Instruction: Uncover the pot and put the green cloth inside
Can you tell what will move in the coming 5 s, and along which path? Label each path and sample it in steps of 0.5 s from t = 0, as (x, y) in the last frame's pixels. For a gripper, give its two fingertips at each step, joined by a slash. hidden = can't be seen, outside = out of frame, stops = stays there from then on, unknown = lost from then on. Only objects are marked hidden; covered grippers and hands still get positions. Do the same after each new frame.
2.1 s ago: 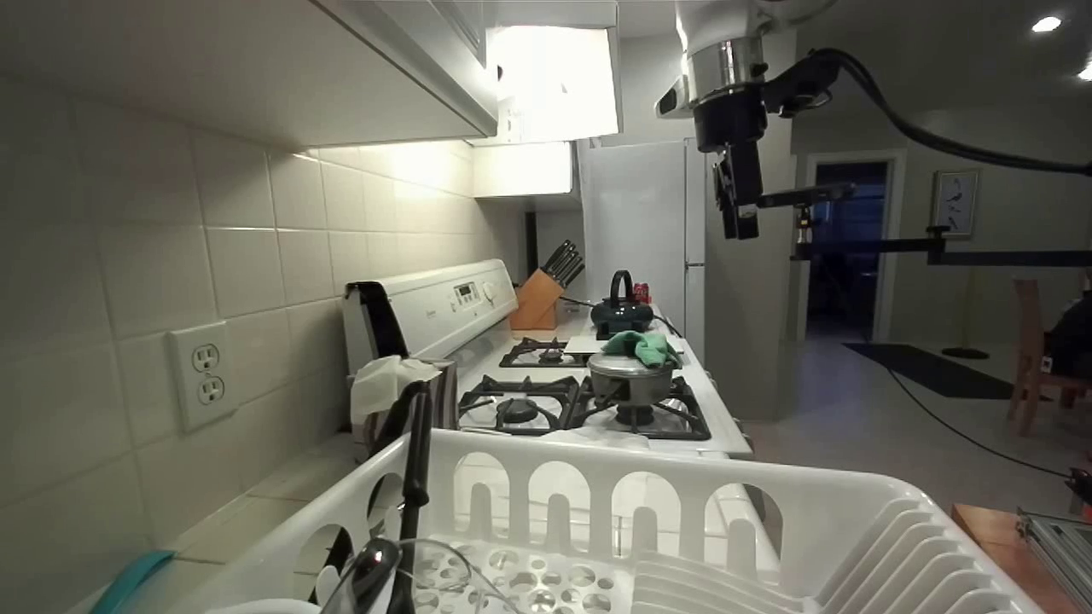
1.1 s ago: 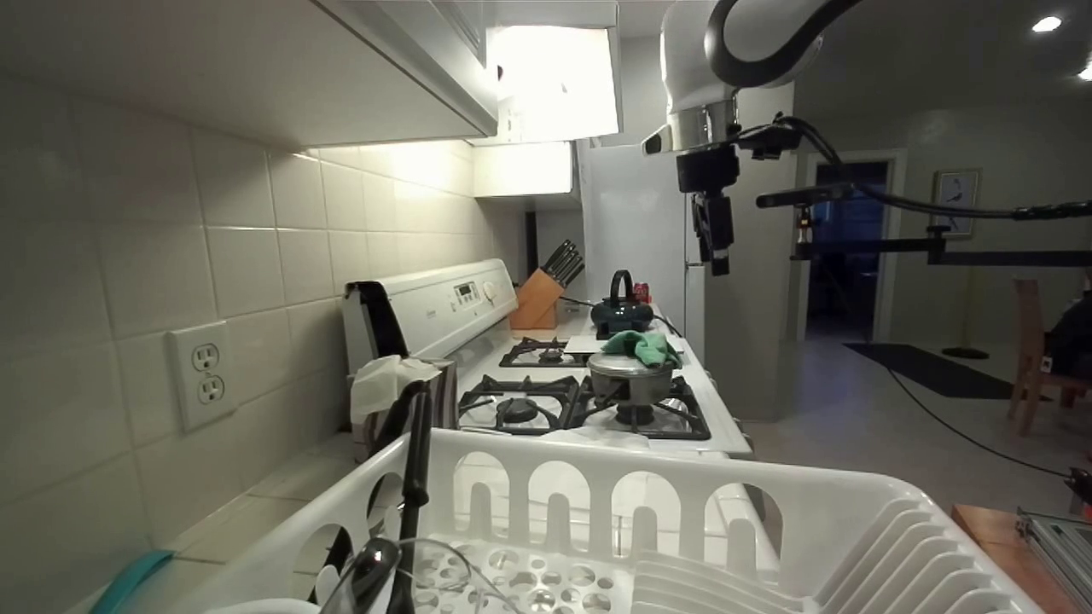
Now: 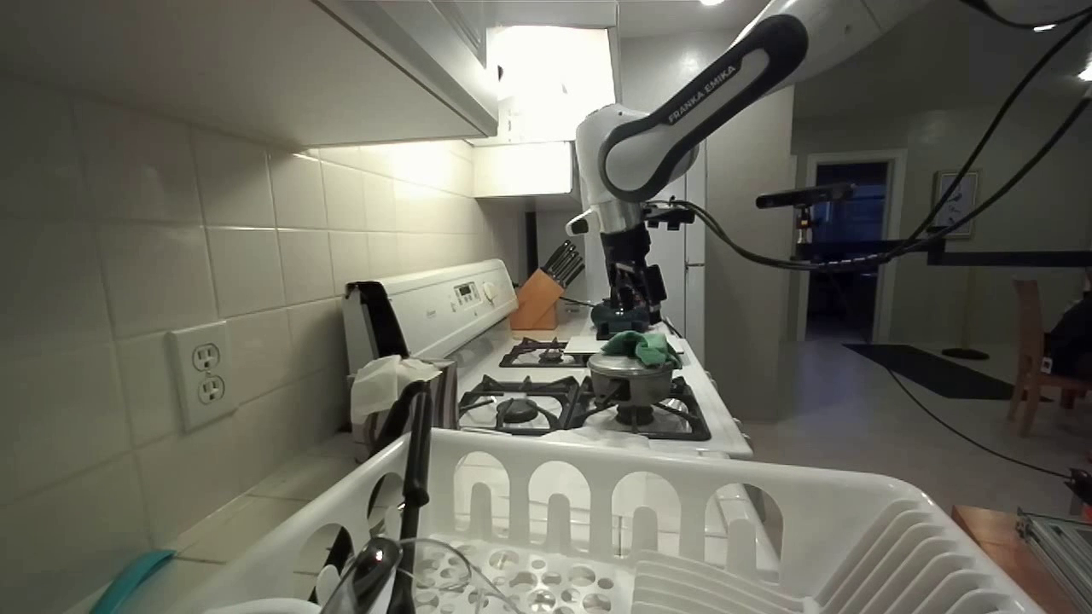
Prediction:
metal pot lid: (631, 362) (631, 362) (631, 362) (633, 360) (630, 353) (625, 340) (620, 323) (621, 309) (633, 305) (621, 339) (602, 408)
green cloth: (643, 348) (643, 348) (643, 348) (645, 348) (641, 339) (640, 326) (643, 313) (650, 300) (665, 297) (657, 332) (639, 402)
gripper: (632, 308)/(657, 320) (620, 325)/(643, 337) (621, 338)/(634, 346) (626, 341)/(632, 345) (625, 336)/(631, 340) (616, 315)/(622, 319) (600, 289)/(605, 294) (628, 279)/(631, 285) (638, 273)/(640, 278) (639, 282)/(642, 288) (609, 369)/(612, 376)

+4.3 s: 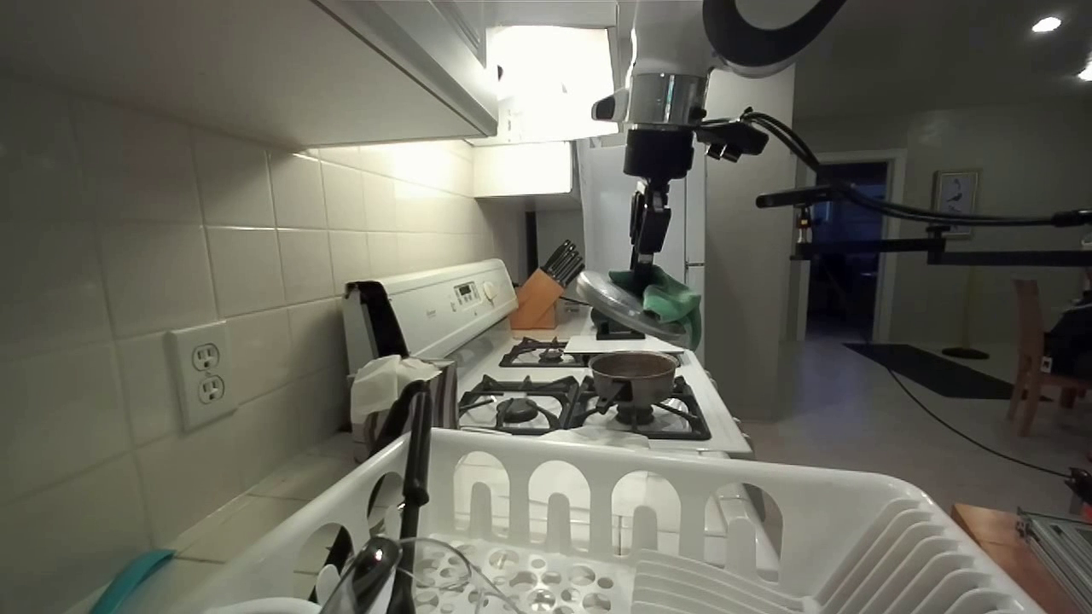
metal pot lid: (630, 307) (611, 376) (609, 446) (647, 491) (657, 478) (626, 461) (595, 444) (584, 472) stops
green cloth: (665, 298) (648, 369) (644, 437) (672, 467) (679, 446) (653, 438) (626, 429) (615, 452) stops
gripper: (638, 274)/(640, 280) (626, 325)/(629, 331) (603, 416)/(607, 424) (645, 444)/(649, 452) (649, 424)/(649, 433) (631, 413)/(631, 424) (597, 407)/(597, 418) (575, 410)/(574, 424) (568, 394)/(566, 429) (581, 410)/(582, 451) (612, 439)/(613, 478)

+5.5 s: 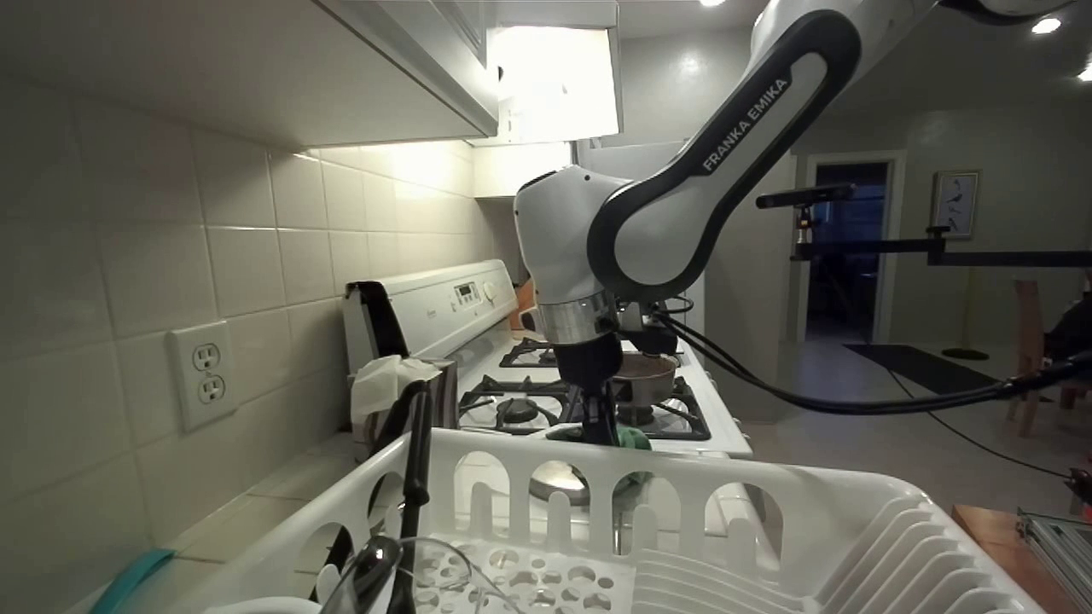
green cloth: (607, 455) (595, 422) (636, 367) (668, 350) (682, 335) (689, 321) (653, 334) (642, 360) (648, 370) stops
gripper: (614, 452)/(614, 471) (602, 417)/(602, 422) (641, 341)/(640, 345) (683, 324)/(681, 327) (709, 315)/(706, 318) (690, 298)/(686, 300) (650, 319)/(646, 320) (634, 355)/(631, 355) (646, 385)/(642, 385) (656, 369)/(643, 371) (655, 335)/(627, 343)

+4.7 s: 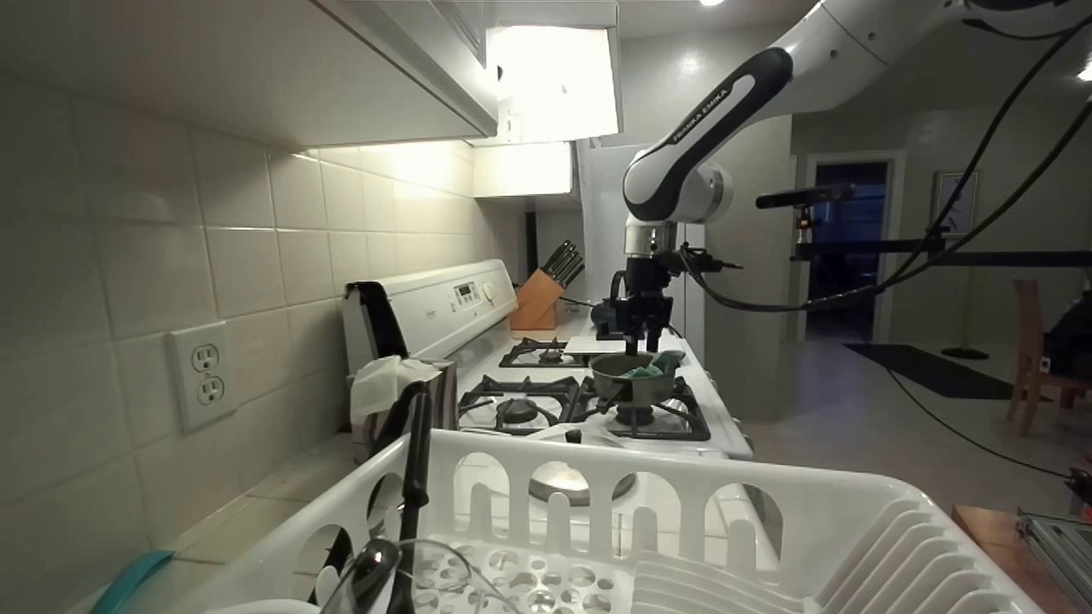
gripper: (653, 352)/(634, 356) (671, 330)/(637, 343) (697, 347)/(659, 362) (701, 348)/(665, 363) (682, 358)/(661, 368) (661, 358)/(658, 359) (640, 369)/(638, 370) (642, 389)/(641, 390) (642, 375)/(634, 380) (653, 328)/(636, 343) (682, 315)/(656, 334)

